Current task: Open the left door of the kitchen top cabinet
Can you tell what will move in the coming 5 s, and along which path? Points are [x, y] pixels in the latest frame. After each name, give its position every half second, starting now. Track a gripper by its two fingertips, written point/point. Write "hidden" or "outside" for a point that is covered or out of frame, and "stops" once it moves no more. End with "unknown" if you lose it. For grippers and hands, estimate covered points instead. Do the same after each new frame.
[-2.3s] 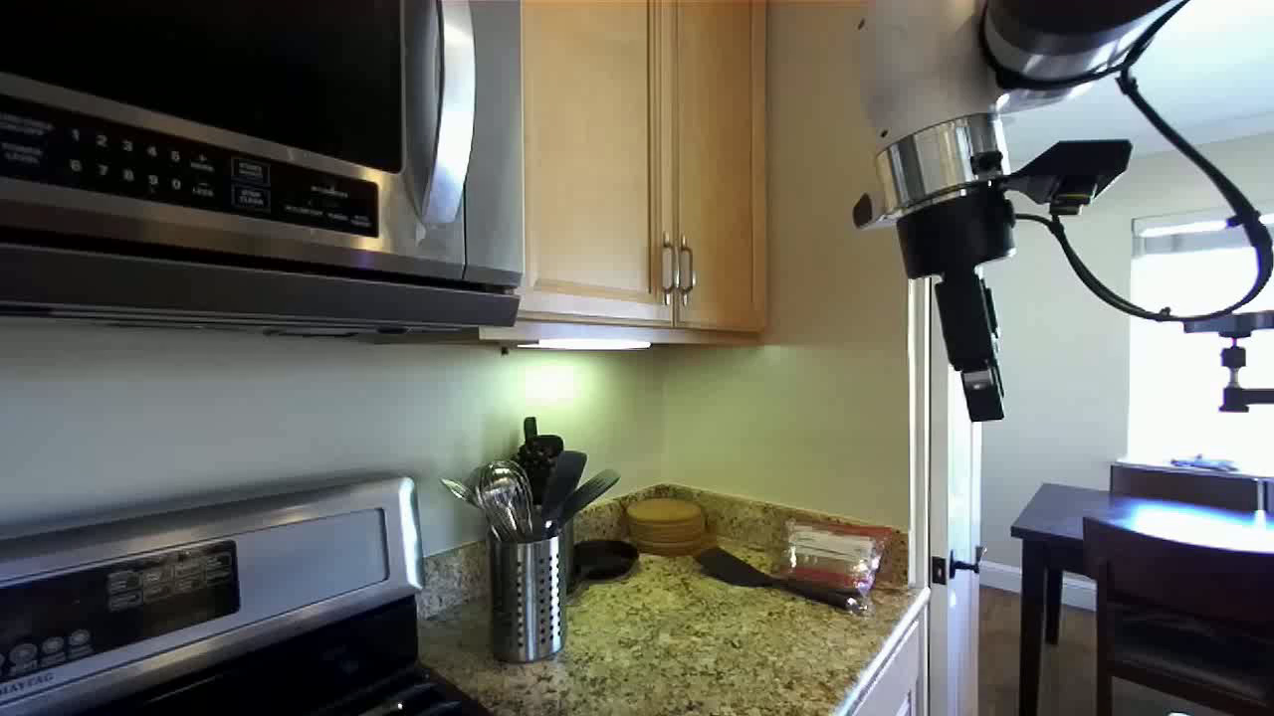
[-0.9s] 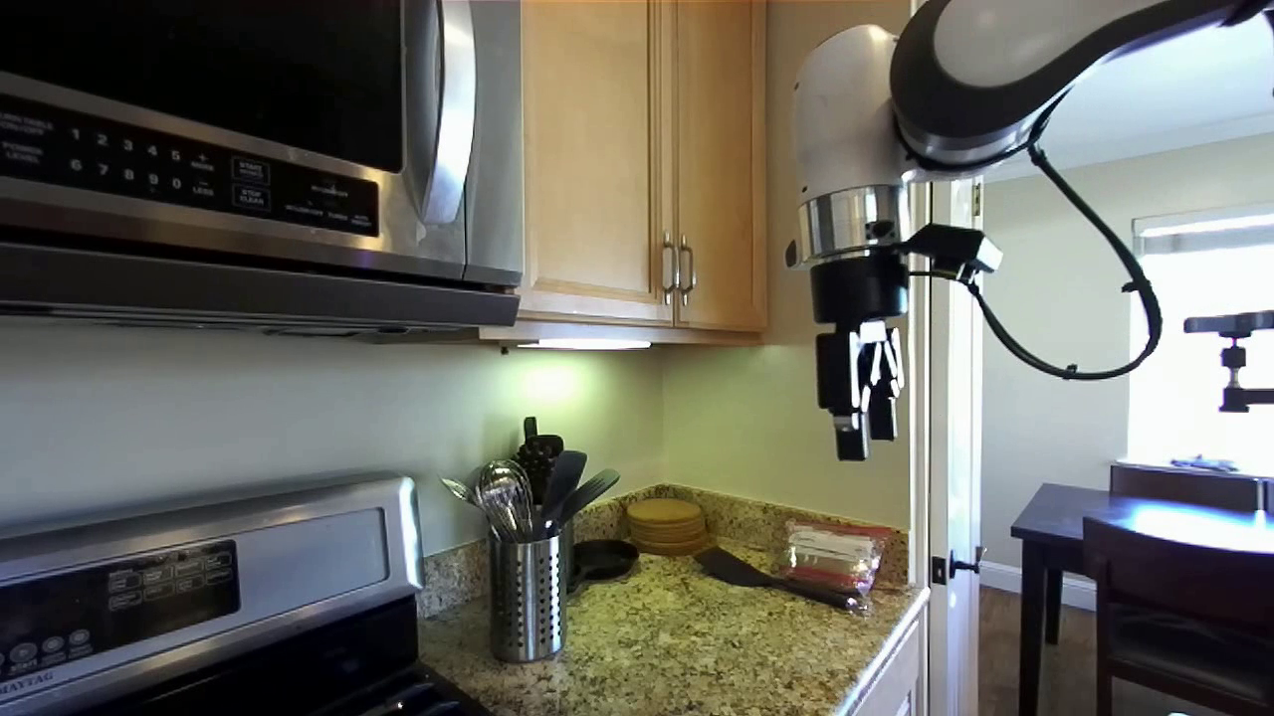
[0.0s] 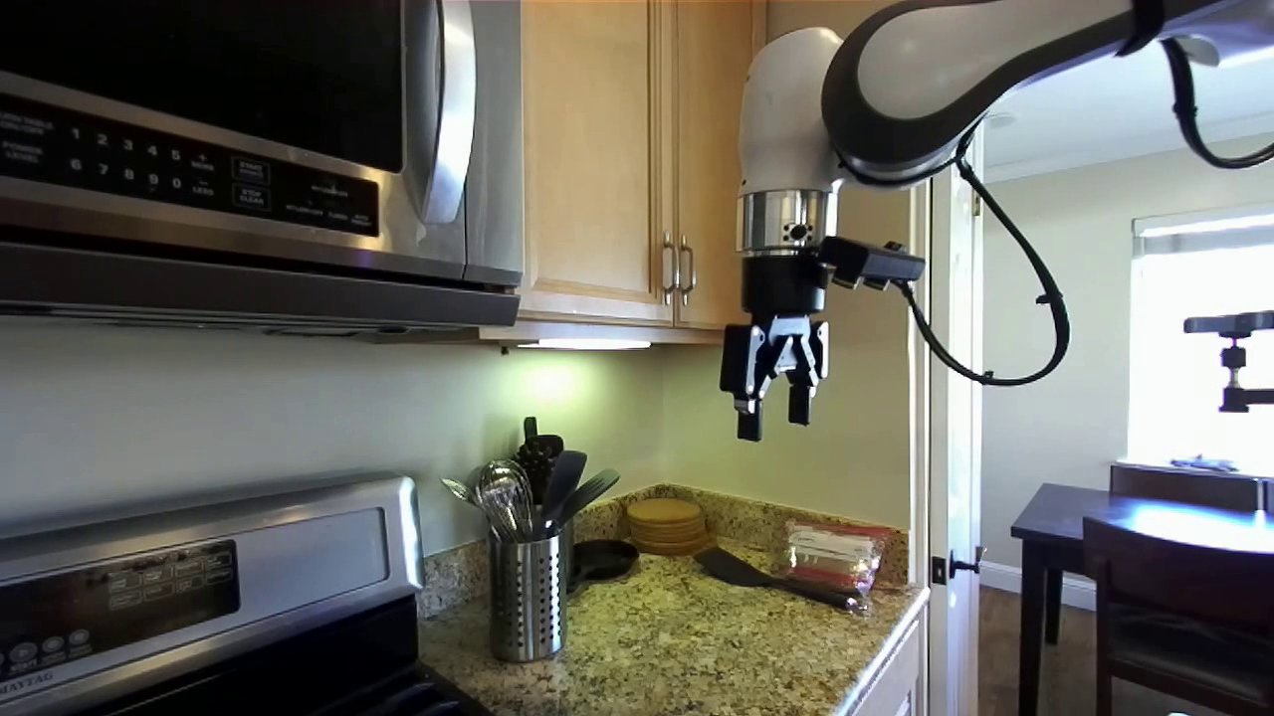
gripper: [797, 421]/[752, 438] [755, 425]/[699, 439] [725, 413]/[669, 421] [713, 382]/[662, 380] [717, 332]/[672, 327] [711, 290]/[669, 284] [714, 287]/[672, 283] [711, 281]/[669, 277] [696, 272]/[658, 264] [692, 268]/[660, 264] [684, 266]/[660, 261]

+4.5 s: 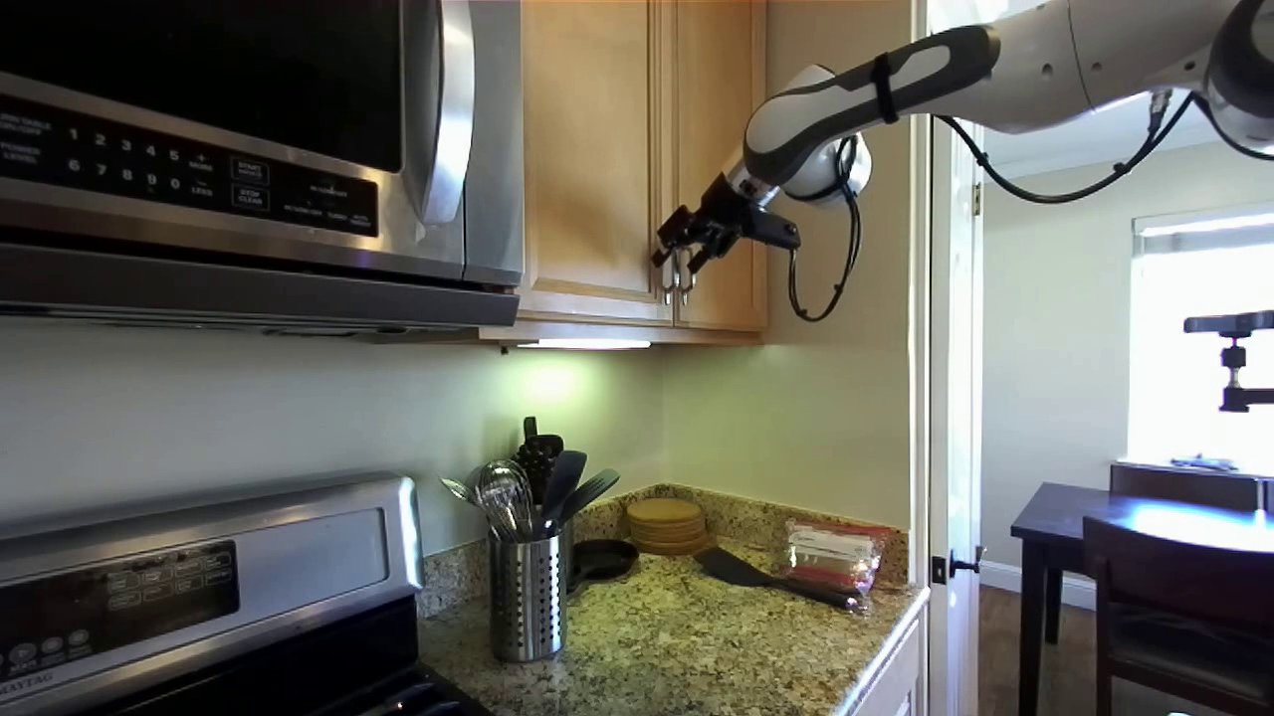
light wooden cabinet door: [595, 159] [595, 159] [595, 159] [595, 159] [595, 159] [597, 159] [603, 159] [620, 159] [632, 158] [645, 157] [653, 155]
gripper: [692, 269]/[659, 264] [684, 266]/[660, 261] [684, 273]/[661, 269] [677, 273]/[658, 271] [676, 270]/[668, 269] [676, 269]/[670, 268] [689, 265]/[682, 265] [716, 258]/[708, 258] [744, 246]/[735, 246] [756, 236]/[747, 236] [757, 217]/[747, 217]

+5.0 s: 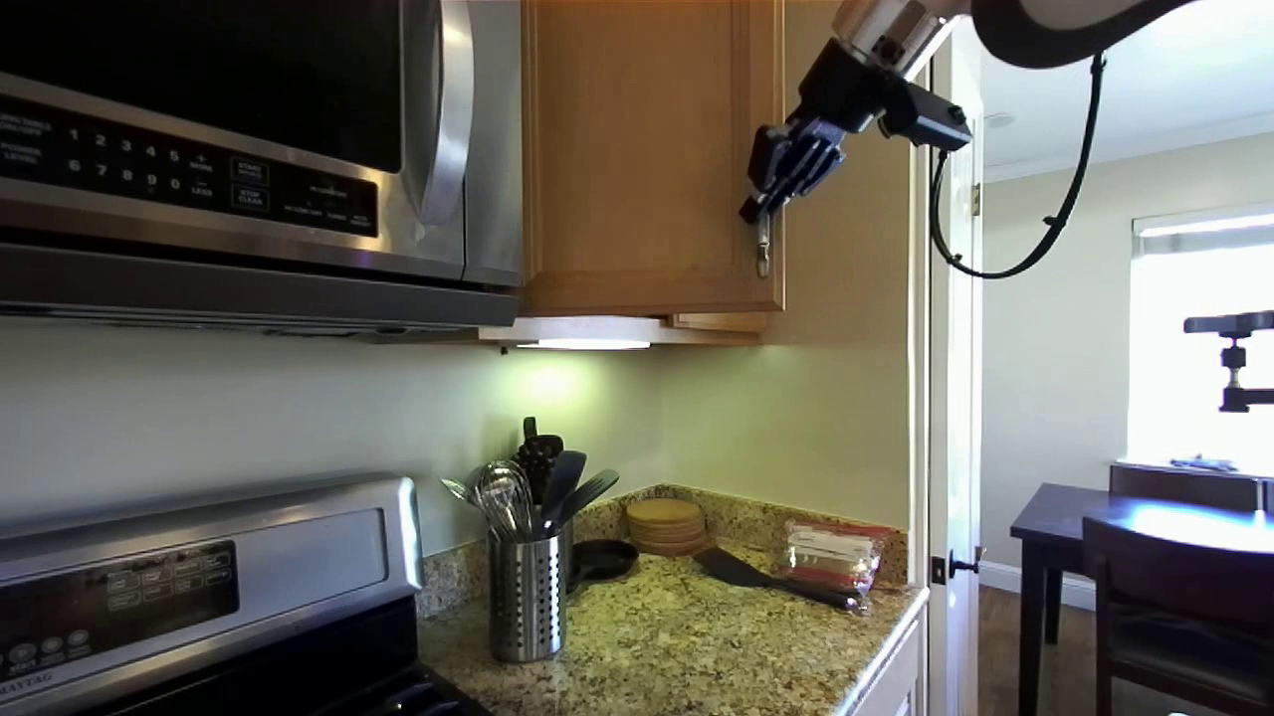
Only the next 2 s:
gripper: [757, 217]/[747, 217] [758, 225]/[736, 223] [794, 269]/[770, 273] [828, 282]/[804, 291] [858, 319]/[835, 336]

